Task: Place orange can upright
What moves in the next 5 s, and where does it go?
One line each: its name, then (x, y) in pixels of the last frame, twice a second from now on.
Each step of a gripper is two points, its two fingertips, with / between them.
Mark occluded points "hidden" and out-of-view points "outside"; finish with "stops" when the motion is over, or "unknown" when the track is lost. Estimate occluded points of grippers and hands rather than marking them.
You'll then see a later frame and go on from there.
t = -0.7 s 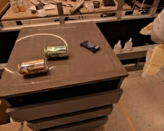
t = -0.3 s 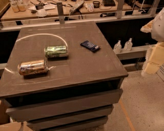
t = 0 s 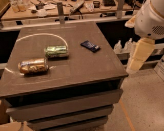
orange can: (33, 66) (33, 67) (33, 67) (33, 66) (33, 66) (33, 67) (33, 66) (33, 66) (33, 67) (34, 66) (34, 62)
gripper: (131, 72)/(126, 25) (95, 70)/(94, 25) (75, 72)/(77, 27) (63, 75)/(65, 29) (50, 78)/(54, 32) (29, 82)/(34, 39) (21, 85)/(25, 46) (18, 86)/(21, 51) (24, 82)/(26, 55) (31, 77)/(31, 59) (29, 71)/(31, 55)

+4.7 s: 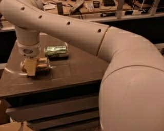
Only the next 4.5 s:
orange can: (35, 65) (34, 61) (33, 56) (37, 53) (54, 53) (53, 54) (53, 56) (53, 58) (53, 61) (53, 61)
green can: (56, 52) (56, 52) (56, 52) (56, 52) hidden hidden hidden hidden (56, 52) (56, 48)
gripper: (32, 75)/(32, 59) (28, 69)/(30, 53) (25, 63)/(29, 46) (28, 59)/(34, 42) (45, 57)/(51, 42) (45, 57)/(52, 44) (45, 60)/(50, 46) (46, 64)/(51, 50) (47, 69)/(51, 53) (56, 72)/(61, 47)

